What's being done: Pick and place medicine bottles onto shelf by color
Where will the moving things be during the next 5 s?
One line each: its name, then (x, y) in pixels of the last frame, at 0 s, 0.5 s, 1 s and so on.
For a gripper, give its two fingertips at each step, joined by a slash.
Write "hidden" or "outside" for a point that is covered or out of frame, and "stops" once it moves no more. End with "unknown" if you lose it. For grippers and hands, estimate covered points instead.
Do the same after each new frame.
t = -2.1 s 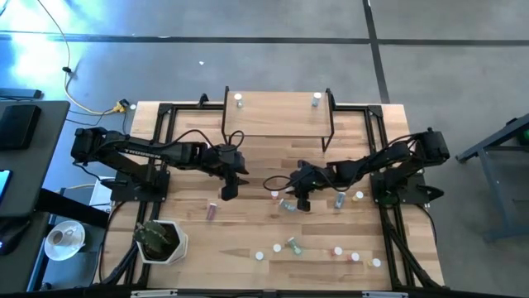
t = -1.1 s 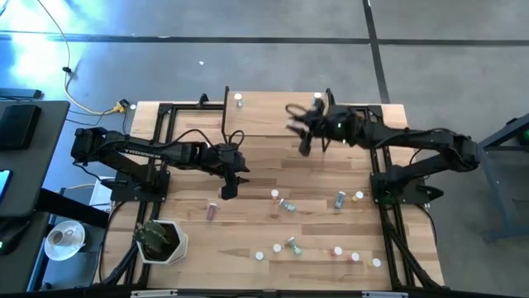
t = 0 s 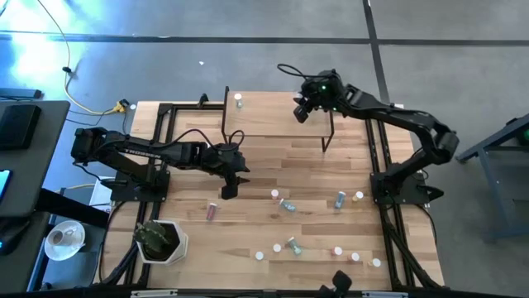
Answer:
robot's right gripper: (294, 99)/(297, 95) (290, 103)/(293, 100) (289, 104)/(292, 100) (287, 102)/(292, 96) (287, 96)/(292, 90) (295, 112)/(297, 105) (292, 132)/(293, 124) (289, 121)/(292, 113) (288, 118)/(291, 111) (289, 114)/(293, 106) (289, 111)/(293, 103)

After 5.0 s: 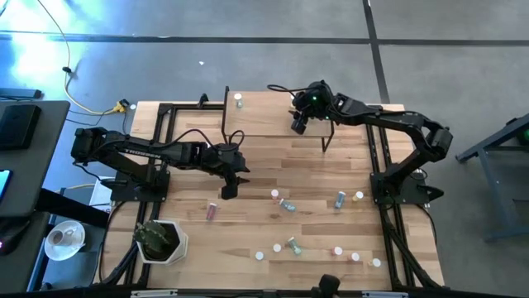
white-capped red medicine bottle: (274, 195) (274, 195) (274, 195) (274, 195) (274, 195) (274, 195) (274, 195) (274, 195) (274, 195) (274, 195) (278, 181)
robot's left gripper: (249, 173)/(249, 181) (249, 173)/(249, 181) (249, 173)/(249, 181) (248, 175)/(249, 186) (259, 183)/(259, 193) (268, 186)/(268, 197) (274, 187)/(274, 198) (276, 188)/(277, 198) (276, 188)/(276, 197) (276, 190)/(276, 196) (281, 179)/(281, 185)
robot's right gripper: (289, 111)/(293, 103) (290, 113)/(294, 106) (289, 114)/(292, 106) (305, 110)/(309, 102) (305, 114)/(309, 106) stops

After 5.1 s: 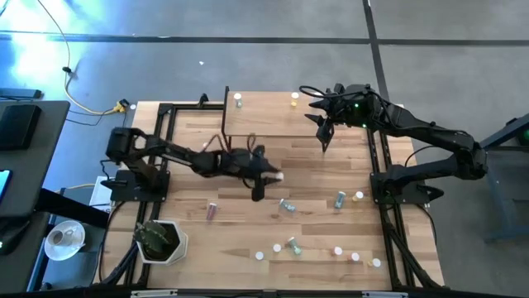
white-capped red medicine bottle: (279, 178) (273, 116) (269, 109) (265, 103) stops
robot's left gripper: (281, 171)/(282, 177) (273, 109)/(275, 116) (265, 92)/(268, 97) (265, 97)/(268, 102) (263, 98)/(266, 103) (263, 97)/(266, 102) (262, 96)/(266, 101) (263, 93)/(267, 100) (262, 88)/(267, 95) (259, 98)/(262, 106) (262, 128)/(264, 136)
robot's right gripper: (305, 115)/(309, 106) (305, 115)/(309, 106) (305, 114)/(309, 106) (305, 115)/(309, 106) (305, 115)/(309, 106) (305, 115)/(309, 106) (305, 115)/(309, 106) (305, 115)/(309, 106) (305, 115)/(309, 106) (309, 129)/(312, 121) (318, 152)/(322, 145)

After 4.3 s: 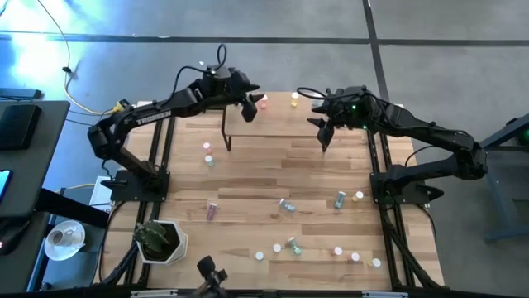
robot's left gripper: (259, 88)/(263, 96) (259, 116)/(262, 124) (264, 140)/(266, 149) (264, 155)/(264, 163) stops
robot's right gripper: (307, 120)/(311, 112) (312, 145)/(316, 137) (320, 165)/(325, 157) (324, 188)/(328, 180) (332, 211)/(336, 203) (348, 220)/(353, 212) (352, 221)/(359, 215) (356, 217)/(365, 211) (356, 211)/(363, 205) (345, 232)/(349, 223) (341, 245)/(343, 236)

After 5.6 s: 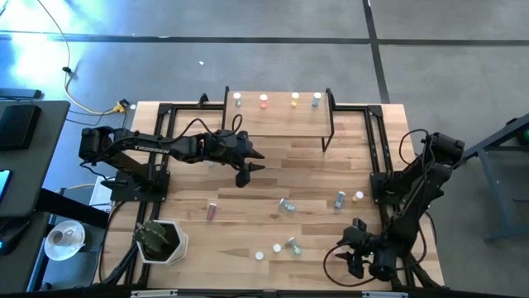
white-capped red medicine bottle: (336, 252) (336, 252) (336, 252) (335, 250) (330, 243) (322, 232) (305, 207) (291, 186) (285, 175) (279, 165) (274, 160)
robot's right gripper: (336, 255)/(337, 245) (336, 255)/(338, 245) (336, 256)/(338, 246) (336, 254)/(337, 247) (334, 253)/(335, 247) (319, 235)/(321, 229) (300, 207)/(303, 203) (285, 186)/(287, 181) (277, 166)/(278, 161) (274, 163)/(275, 158) (269, 163)/(270, 158)

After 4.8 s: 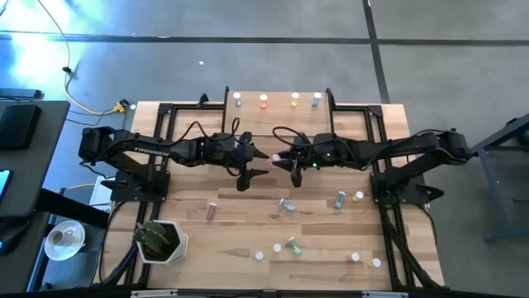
white-capped red medicine bottle: (276, 159) (271, 160) (268, 162) (268, 162) (268, 161) (263, 157) (253, 152) (250, 150) stops
robot's left gripper: (269, 159)/(269, 172) (268, 159)/(268, 172) (268, 162)/(268, 169) (268, 163)/(268, 169) (267, 161)/(267, 167) (262, 158)/(262, 163) (255, 151)/(256, 156) stops
robot's right gripper: (272, 162)/(274, 157) (264, 163)/(266, 158) (265, 164)/(266, 159) (265, 164)/(266, 159) (264, 165)/(266, 154) (263, 153)/(266, 143) (261, 147)/(262, 136) (258, 129)/(259, 118) (250, 138)/(250, 127) (249, 151)/(247, 140) (246, 154)/(245, 143)

